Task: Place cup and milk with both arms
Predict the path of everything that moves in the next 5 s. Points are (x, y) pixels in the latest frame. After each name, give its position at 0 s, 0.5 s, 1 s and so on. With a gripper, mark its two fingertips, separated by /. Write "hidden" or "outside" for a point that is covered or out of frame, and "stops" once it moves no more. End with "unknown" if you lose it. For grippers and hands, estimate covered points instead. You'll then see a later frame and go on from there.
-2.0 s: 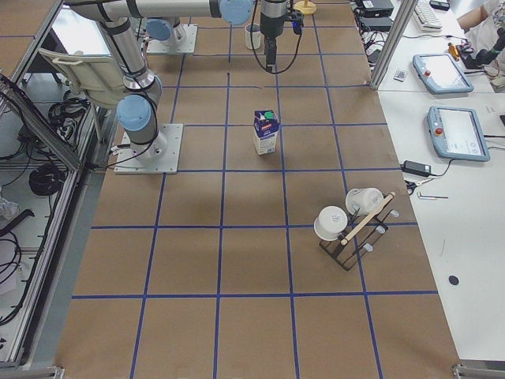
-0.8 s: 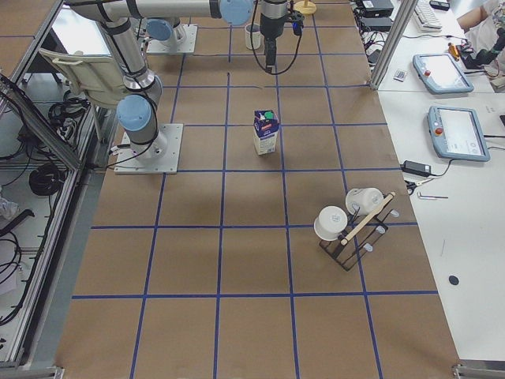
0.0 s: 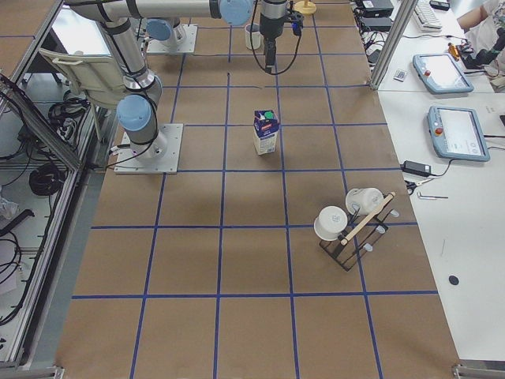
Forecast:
left gripper: outside outside outside outside outside outside (252, 7)/(264, 14) (247, 17)/(260, 25) (245, 16)/(258, 26) (243, 16)/(256, 26) (241, 16)/(254, 26)
right gripper: (269, 73)/(269, 63) (269, 75)/(269, 66) (269, 87)/(270, 77) (272, 99)/(270, 89) (276, 112)/(269, 101) (275, 120)/(267, 110) (273, 126)/(265, 116) (271, 128)/(265, 118) (272, 126)/(266, 117) (272, 124)/(268, 116) (272, 121)/(269, 115)

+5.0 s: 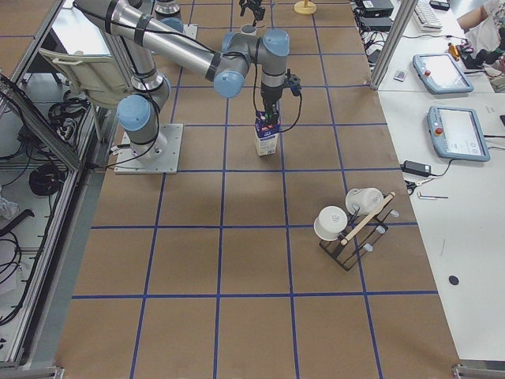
blue and white milk carton: (267, 133) (270, 131) (273, 126) (275, 122) (277, 118) (278, 115) (278, 113) (278, 113) (288, 105) (296, 98) (304, 91)
white cup: (249, 37) hidden hidden hidden hidden hidden hidden (301, 75) stops
left gripper: (241, 16)/(254, 26) (241, 21)/(250, 27) (250, 19)/(256, 25) (259, 17)/(264, 22) (271, 24)/(275, 29) (284, 38)/(288, 42) (294, 52)/(297, 55) (298, 64)/(301, 68) (296, 63)/(303, 69) outside outside
right gripper: (272, 122)/(269, 115) (274, 117)/(272, 112) (277, 112)/(275, 107) (280, 107)/(277, 102) (281, 103)/(279, 98) (282, 99)/(280, 95) (282, 97)/(280, 93) (282, 98)/(279, 93) (292, 90)/(290, 85) (301, 82)/(300, 77) (308, 76)/(307, 71)

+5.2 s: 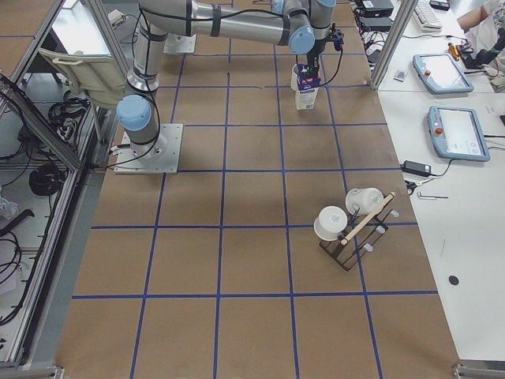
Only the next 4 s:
right gripper: (312, 73)/(310, 68) (312, 72)/(310, 66) (312, 72)/(311, 65) (311, 71)/(310, 63) (306, 68)/(305, 59) (300, 64)/(300, 55) (292, 65)/(292, 56) (283, 66)/(283, 57) (277, 67)/(277, 58)

